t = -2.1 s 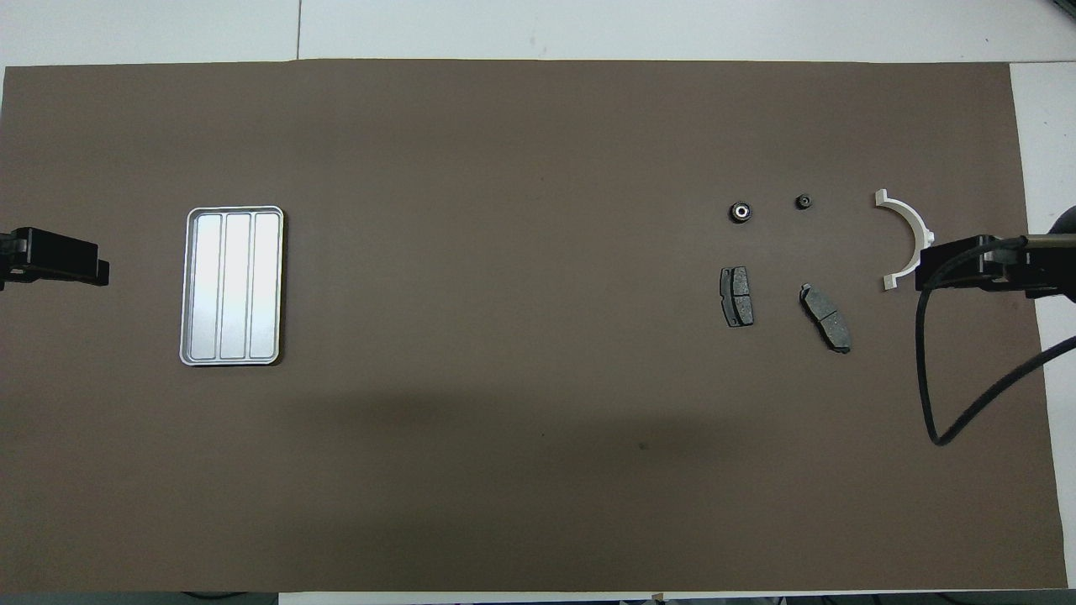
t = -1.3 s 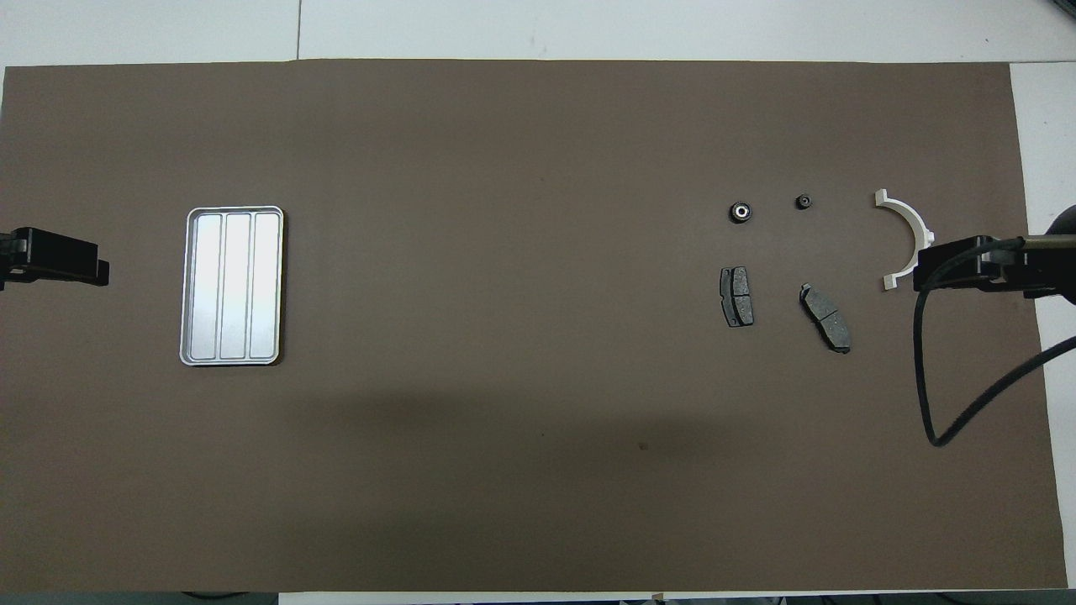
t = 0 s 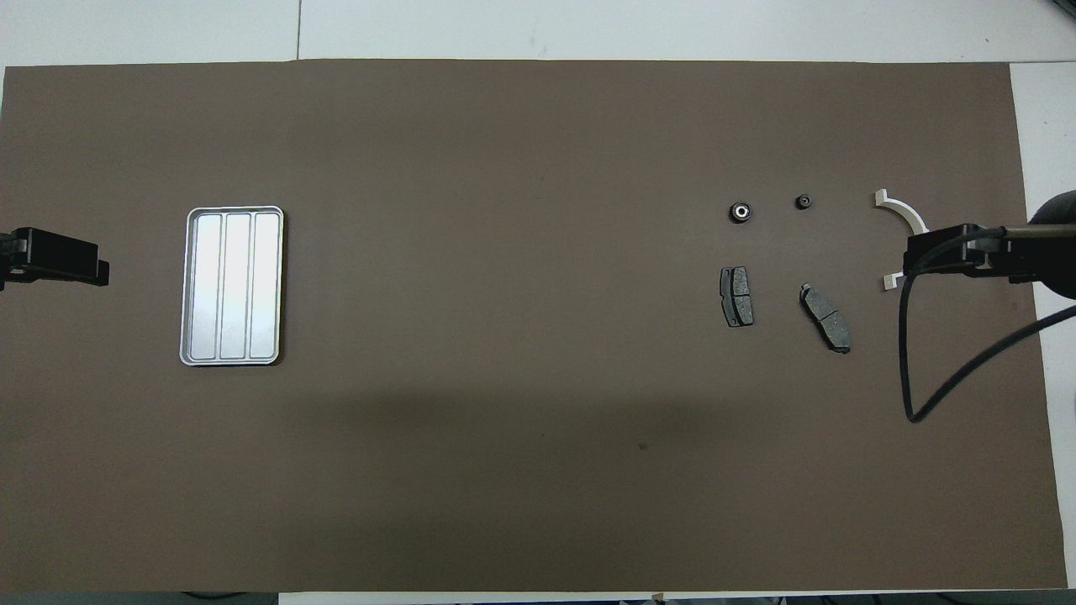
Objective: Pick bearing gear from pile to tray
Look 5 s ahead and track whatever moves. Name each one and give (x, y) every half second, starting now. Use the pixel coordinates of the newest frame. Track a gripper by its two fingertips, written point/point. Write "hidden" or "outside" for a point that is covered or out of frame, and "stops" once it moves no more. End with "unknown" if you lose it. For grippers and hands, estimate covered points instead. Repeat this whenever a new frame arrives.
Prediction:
robot's right gripper: (1015, 272)/(914, 265) (903, 242)/(828, 228) (835, 222)/(771, 211) (781, 226)/(724, 210) (769, 224)/(713, 210) (765, 217)/(719, 205) (754, 211)/(733, 206) (769, 213)/(747, 208) (723, 223)/(696, 216) (566, 273)/(544, 258) (506, 305)/(489, 289)

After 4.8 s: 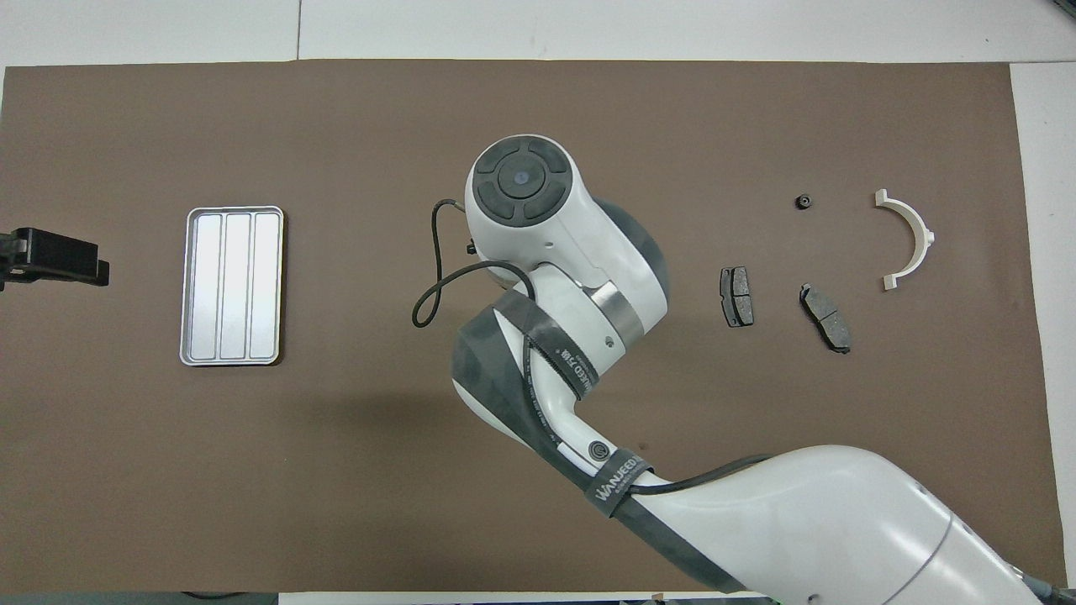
robot's left gripper: (94, 272)/outside (94, 272)/outside (94, 272)/outside (94, 272)/outside (94, 272)/outside (94, 272)/outside (87, 272)/outside (152, 271)/(53, 278) (398, 324)/(321, 328) (472, 300)/(409, 303) (508, 297)/(449, 301)
robot's right gripper: (535, 291)/(515, 275) (489, 317)/(472, 302) (503, 322)/(486, 308) (527, 327)/(491, 293) (669, 228)/(610, 197) (817, 188)/(754, 174) (853, 200)/(794, 190) (835, 198)/(779, 187) (827, 202)/(777, 193) (817, 204)/(782, 198) (808, 201)/(794, 198)

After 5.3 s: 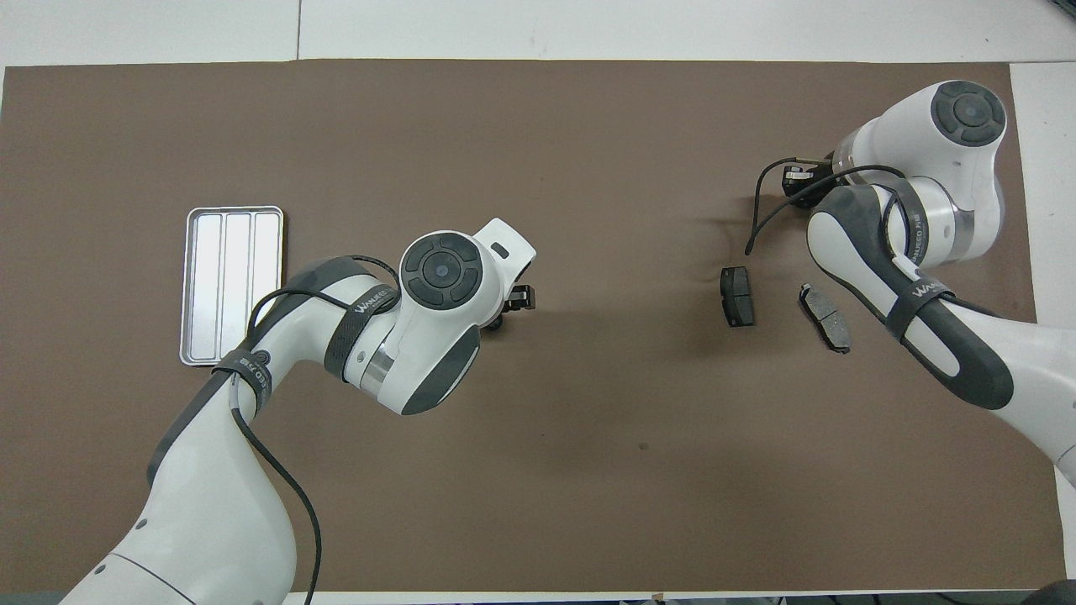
robot's left gripper: (508, 301)/(449, 305) (506, 308)/(448, 311) (517, 313)/(459, 316) (514, 320)/(463, 323) (498, 318)/(477, 320) (384, 253)/(360, 255) (193, 267)/(168, 265) (224, 322)/(202, 320) (230, 322)/(208, 319) (244, 317)/(222, 315) (251, 315)/(230, 313)
robot's right gripper: (808, 201)/(794, 198) (821, 202)/(805, 200) (840, 198)/(822, 197) (839, 197)/(820, 196) (837, 197)/(818, 196) (830, 198)/(810, 197) (678, 237)/(660, 230) (542, 288)/(527, 278) (500, 315)/(489, 305) (485, 320)/(474, 310) (483, 327)/(472, 318)

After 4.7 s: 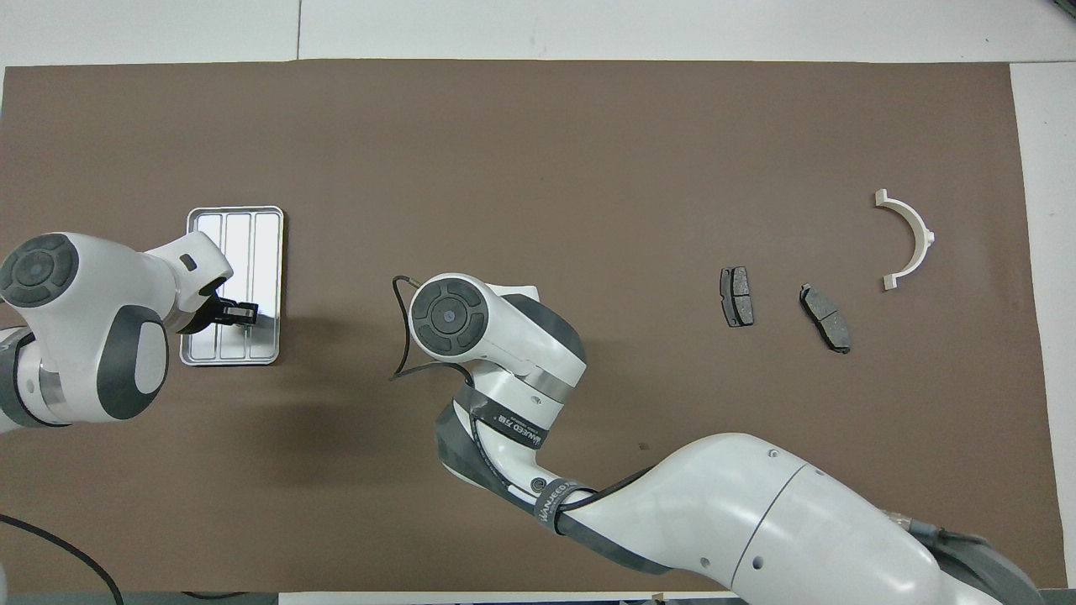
robot's left gripper: (246, 316)/(224, 314) (257, 315)/(236, 312) (267, 315)/(214, 306) (371, 271)/(305, 274) (479, 293)/(418, 301) (491, 297)/(435, 306) (497, 310)/(441, 319) (508, 321)/(451, 330) (498, 324)/(446, 331) (485, 327)/(460, 331) (450, 306)/(435, 308)
robot's right gripper: (482, 324)/(471, 315) (493, 330)/(475, 315) (560, 293)/(513, 248) (699, 217)/(631, 189) (838, 170)/(765, 169) (861, 169)/(788, 169) (874, 165)/(800, 165) (917, 160)/(841, 166) (1018, 210)/(926, 215) (1040, 278)/(943, 283) (1029, 285)/(936, 288)

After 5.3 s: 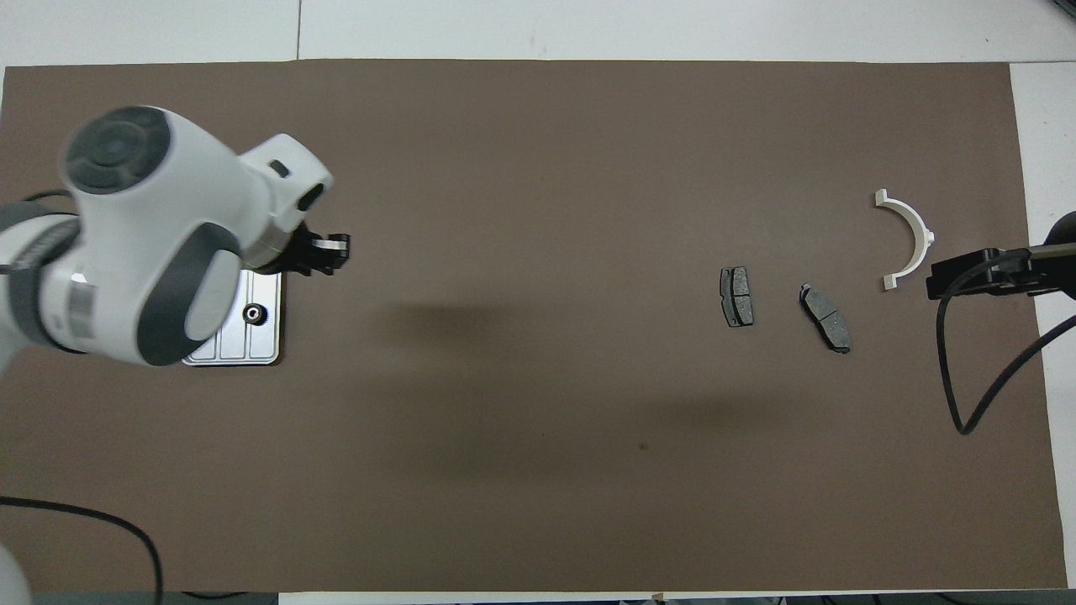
robot's left gripper: (329, 266)/(311, 267) (175, 246)/(159, 245) (224, 255)/(210, 254) (260, 268)/(246, 267) (262, 270)/(235, 268) (222, 230)/(157, 227) (110, 147)/(26, 171) (62, 219)/outside (73, 248)/outside (65, 238)/outside (90, 256)/outside

